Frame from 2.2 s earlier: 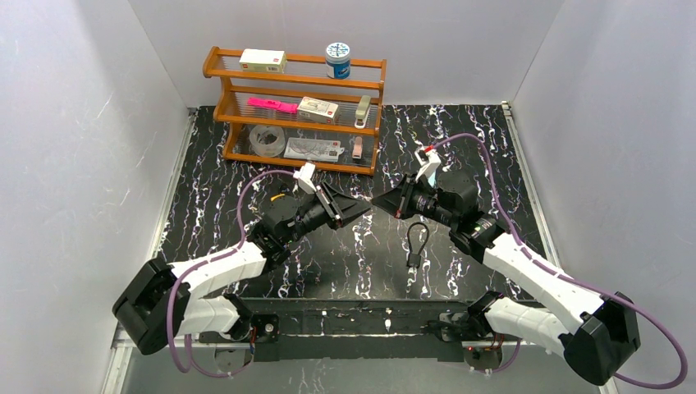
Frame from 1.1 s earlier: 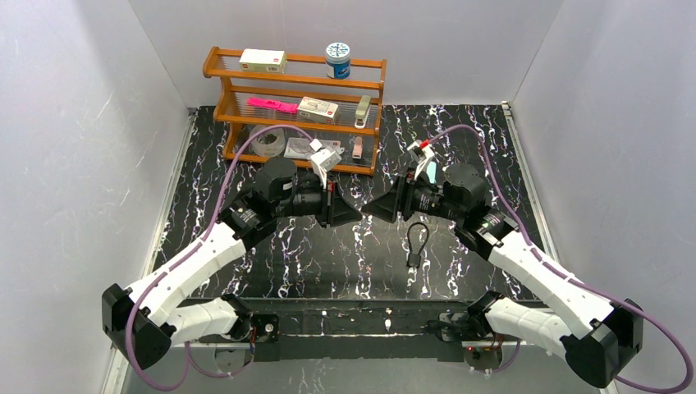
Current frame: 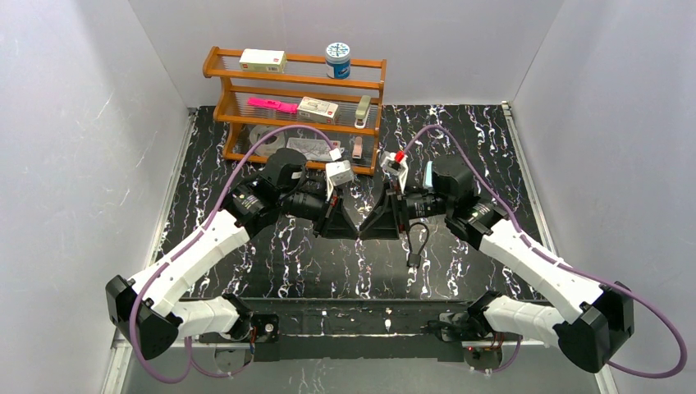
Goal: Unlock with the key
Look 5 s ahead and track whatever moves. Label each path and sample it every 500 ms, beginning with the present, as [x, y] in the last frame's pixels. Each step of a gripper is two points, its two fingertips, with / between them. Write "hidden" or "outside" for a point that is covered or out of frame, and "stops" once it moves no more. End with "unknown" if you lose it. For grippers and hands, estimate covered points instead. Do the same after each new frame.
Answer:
small key: [359, 234] [360, 239] [360, 239] [362, 240] [367, 239] hidden hidden hidden hidden [422, 193] [413, 197]
robot's left gripper: [359, 236]/[359, 237] [358, 236]/[359, 237] [358, 237]/[358, 238] [357, 236]/[358, 238] [348, 209]/[359, 236] [342, 204]/[368, 212] [395, 245]/[425, 255] [404, 252]/[427, 259] [406, 255]/[416, 259] [373, 217]/[384, 218] [346, 187]/[356, 183]
robot's right gripper: [359, 235]/[359, 229] [358, 238]/[358, 235] [358, 238]/[358, 235] [358, 235]/[358, 235] [365, 232]/[365, 232] [398, 204]/[398, 204] [456, 217]/[456, 217] [469, 221]/[469, 221] [468, 220]/[468, 220] [442, 190]/[442, 190] [417, 188]/[417, 188]

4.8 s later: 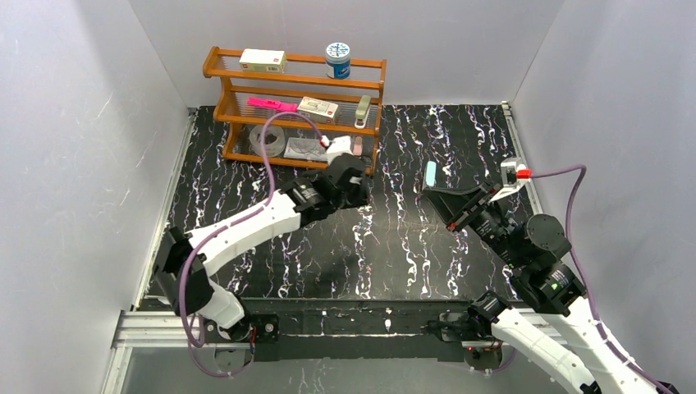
black cable padlock: hidden [344, 170] [350, 176] [349, 183] [348, 185] [348, 192] [348, 199] [364, 220] [368, 230] stops
small key: [419, 195] [400, 200] [392, 209] [389, 214] [388, 214] [387, 219] [386, 223] [393, 224] [398, 224] stops
robot's left gripper: [356, 194]/[366, 192] [344, 189]/[352, 184] [349, 194]/[355, 187] [347, 200]/[353, 192] [347, 202]/[352, 194] [345, 204]/[350, 196] [349, 206]/[353, 198] [348, 242]/[358, 244] [334, 236]/[352, 243] [347, 234]/[356, 237] [354, 234]/[355, 234]
robot's right gripper: [423, 187]/[423, 187] [403, 193]/[403, 193] [395, 199]/[395, 199] [392, 205]/[392, 205] [391, 206]/[391, 206] [388, 209]/[388, 209] [387, 215]/[387, 215] [395, 215]/[395, 215] [401, 216]/[401, 216] stops

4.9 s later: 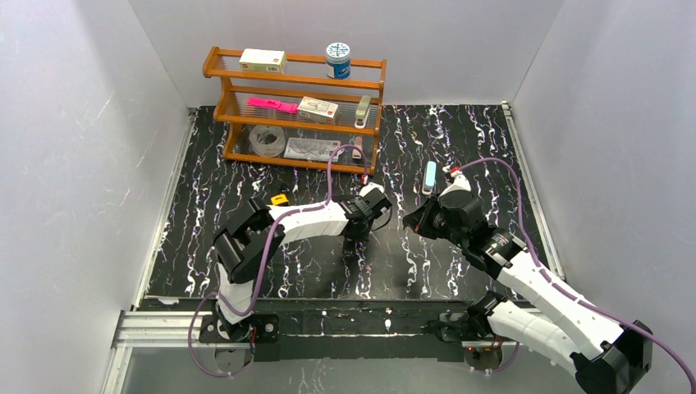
black cable padlock: [370, 227] [373, 222] [384, 224] [390, 235] [381, 243] [371, 248] [365, 250] [363, 249] [370, 247] [386, 245] [393, 251]
small key: [403, 226] [399, 224] [392, 220] [391, 218] [401, 229] [405, 233] [405, 233] [407, 233] [410, 234] [416, 236] [416, 236]
robot's left gripper: [354, 234]/[355, 234] [364, 225]/[365, 226] [385, 229]/[386, 230] [394, 240]/[395, 241] [387, 246]/[388, 246] [374, 248]/[375, 248] [356, 254]/[361, 251] [341, 240]/[357, 234] [347, 260]/[371, 259] [350, 259]/[376, 259] [364, 266]/[385, 263]
robot's right gripper: [406, 218]/[406, 218] [403, 221]/[403, 221] [393, 212]/[393, 212] [391, 212]/[391, 212] [401, 226]/[401, 226] [406, 226]/[406, 226] [406, 226]/[406, 226] [406, 225]/[406, 225] [412, 228]/[412, 228] [418, 230]/[418, 230] [419, 230]/[419, 230]

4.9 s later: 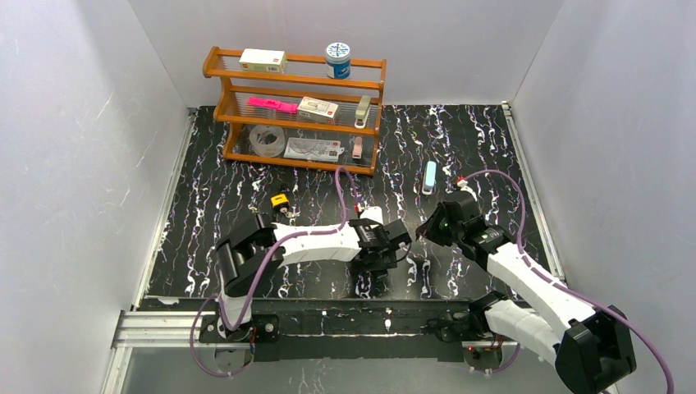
black cable padlock: [393, 251] [394, 249] [384, 235] [351, 205] [349, 199] [350, 196] [349, 197] [348, 194] [345, 189] [340, 186] [335, 186]
small key: [416, 236] [416, 235] [406, 233] [386, 232] [372, 232] [368, 233] [364, 226] [360, 222] [358, 219] [355, 215] [351, 212]
robot's left gripper: [364, 266]/[385, 263] [369, 266]/[380, 265] [363, 254]/[374, 253] [350, 211]/[360, 206] [351, 207]/[359, 200] [355, 208]/[362, 200] [355, 209]/[362, 202] [354, 207]/[361, 199] [350, 201]/[357, 194] [347, 201]/[354, 193] [344, 198]/[350, 190]
robot's right gripper: [419, 230]/[419, 230] [419, 229]/[419, 229] [406, 225]/[406, 225] [387, 225]/[387, 225] [370, 223]/[370, 223] [367, 228]/[367, 228] [365, 223]/[365, 223] [362, 219]/[362, 219] [359, 214]/[359, 214] [358, 212]/[358, 212] [352, 207]/[352, 207]

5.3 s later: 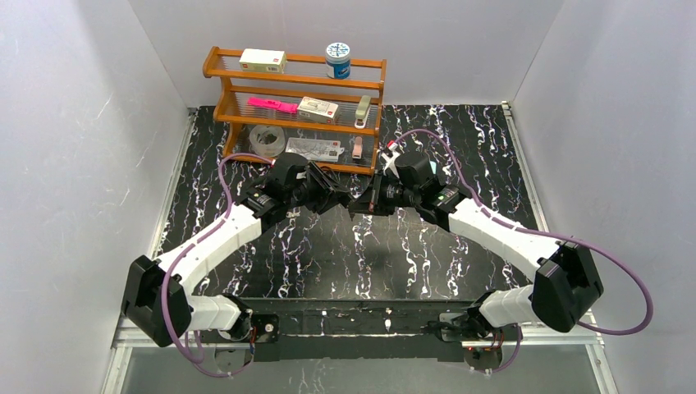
small key: [350, 211] [351, 209] [351, 209] [350, 210] [349, 210] [349, 210] [349, 211] [347, 211] [342, 210] [338, 207] [335, 202]
robot's left gripper: [342, 199]/[349, 191] [344, 199]/[350, 191] [342, 200]/[349, 193] [342, 200]/[349, 193] [342, 200]/[349, 192] [343, 199]/[349, 192] [341, 199]/[348, 192] [341, 201]/[347, 193] [332, 200]/[337, 192] [330, 200]/[335, 191] [329, 193]/[334, 184]
robot's right gripper: [351, 208]/[351, 208] [356, 205]/[364, 207] [355, 209]/[360, 210] [353, 209]/[355, 210] [349, 206]/[353, 207] [349, 207]/[351, 208] [350, 208]/[351, 209] [348, 209]/[348, 209] [339, 204]/[339, 204] [338, 202]/[338, 202] [336, 197]/[336, 197]

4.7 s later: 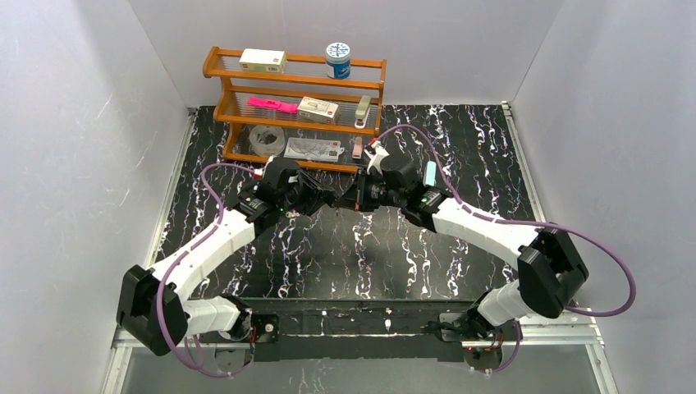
black cable padlock: [321, 188] [320, 179] [329, 172] [338, 161] [336, 152] [333, 146] [332, 147] [328, 146] [331, 140] [339, 137] [334, 152]
small key: [336, 206] [335, 200] [339, 196] [345, 189] [346, 182] [346, 177] [343, 176] [341, 172] [349, 163] [363, 161] [362, 175]
robot's left gripper: [328, 199]/[334, 191] [329, 192]/[334, 183] [338, 184]/[341, 175] [346, 178]/[347, 169] [348, 170]/[349, 162] [340, 165]/[344, 158] [340, 164]/[344, 158] [341, 162]/[345, 155] [337, 165]/[348, 144] [328, 170]/[339, 158] [337, 164]/[341, 160]
robot's right gripper: [336, 203]/[336, 203] [335, 196]/[335, 196] [340, 192]/[340, 192] [347, 187]/[347, 187] [353, 177]/[348, 191] [349, 165]/[365, 161] [340, 173]/[356, 166] [339, 164]/[350, 161] [345, 159]/[349, 158] [363, 151]/[364, 151] [363, 166]/[363, 164]

